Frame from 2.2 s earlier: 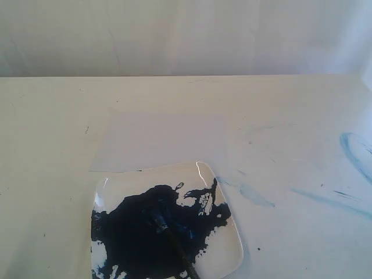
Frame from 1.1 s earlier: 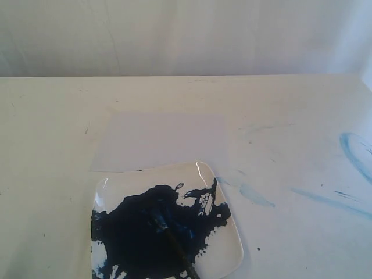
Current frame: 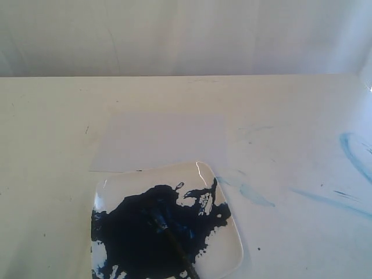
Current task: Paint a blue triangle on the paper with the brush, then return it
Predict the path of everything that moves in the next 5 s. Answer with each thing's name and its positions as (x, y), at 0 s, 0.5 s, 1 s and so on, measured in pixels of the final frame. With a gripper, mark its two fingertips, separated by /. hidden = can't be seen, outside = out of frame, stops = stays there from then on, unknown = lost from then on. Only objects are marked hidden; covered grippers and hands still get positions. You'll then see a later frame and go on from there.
black paintbrush: (188, 265) (188, 265) (188, 265) (197, 262) (209, 257) (223, 247) (232, 238) (234, 236) (234, 236) (233, 228) (231, 216)
robot's right gripper: outside (284, 179)/(284, 179) outside outside outside outside (274, 253)/(274, 253) (274, 250)/(274, 250) (266, 275)/(266, 275) (282, 267)/(282, 267) (279, 230)/(279, 230)

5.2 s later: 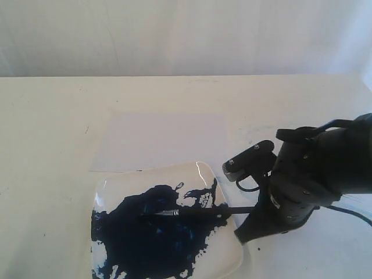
robot's right gripper: (276, 219)/(276, 219) (280, 201)/(280, 201) (271, 180)/(271, 180) (286, 211)/(286, 212) (262, 198)/(286, 223) (243, 194)/(258, 222) (233, 195)/(245, 217) (229, 194)/(235, 209) (234, 199)/(238, 210) (232, 196)/(239, 212) (237, 196)/(246, 216)

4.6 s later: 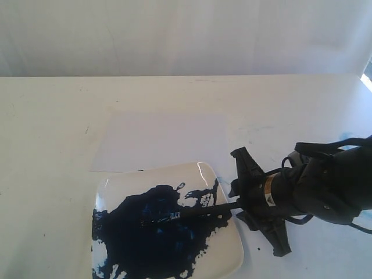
black paintbrush: (227, 206) (227, 206) (227, 206) (226, 211) (226, 216) (217, 179) (209, 142) (193, 86) (171, 76) (170, 81) (179, 53)
robot's right gripper: (231, 194)/(239, 213) (238, 195)/(247, 215) (242, 195)/(250, 213) (249, 196)/(255, 209) (251, 199)/(254, 206) (242, 190)/(245, 197) (231, 125)/(234, 131) (198, 42)/(203, 45) (159, 54)/(165, 51) (149, 77)/(156, 74) (180, 22)/(187, 22)

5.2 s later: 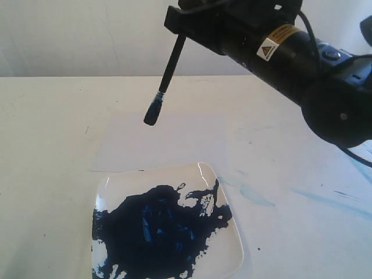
black paintbrush: (183, 34) (184, 31) (192, 40) (199, 48) (199, 35) (199, 22) (198, 33) (194, 41) (186, 42) (185, 46) (183, 57)
robot's left gripper: outside outside outside outside outside (31, 70)/(33, 69) (95, 147)/(97, 146) (97, 161)/(98, 160) (104, 151)/(106, 151) (113, 153)/(114, 153) (112, 155)/(114, 155)
robot's right gripper: outside outside (200, 4)/(208, 6) (200, 14)/(207, 16) outside outside outside (198, 8)/(205, 9) (190, 8)/(196, 9) (189, 10)/(195, 12) (186, 27)/(191, 28)

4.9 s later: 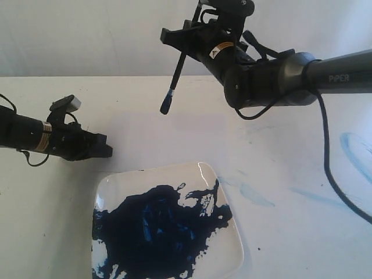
black paintbrush: (183, 56) (183, 63) (184, 66) (185, 69) (192, 71) (195, 73) (196, 68) (196, 63) (170, 51) (162, 57) (161, 59)
robot's right gripper: (186, 26)/(192, 27) (185, 37)/(191, 38) (184, 45)/(190, 45) (184, 50)/(189, 50) (192, 49)/(197, 50) (194, 51)/(200, 52) (192, 52)/(198, 52) (191, 41)/(197, 40) (168, 23)/(174, 22) (155, 41)/(161, 40) (155, 41)/(160, 39)

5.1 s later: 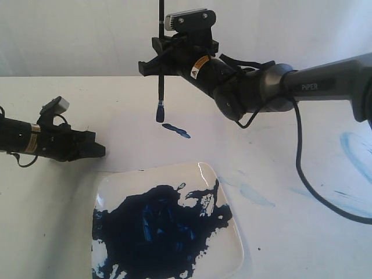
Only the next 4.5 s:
black paintbrush: (162, 59) (163, 63) (164, 64) (161, 68) (155, 72) (149, 74) (151, 66) (154, 58) (154, 59) (153, 66)
robot's right gripper: (155, 41)/(161, 40) (156, 45)/(162, 44) (157, 49)/(163, 47) (156, 52)/(161, 51) (147, 58)/(152, 57) (137, 61)/(142, 60) (125, 48)/(131, 47) (139, 33)/(143, 32) (150, 45)/(153, 44) (144, 50)/(148, 49)

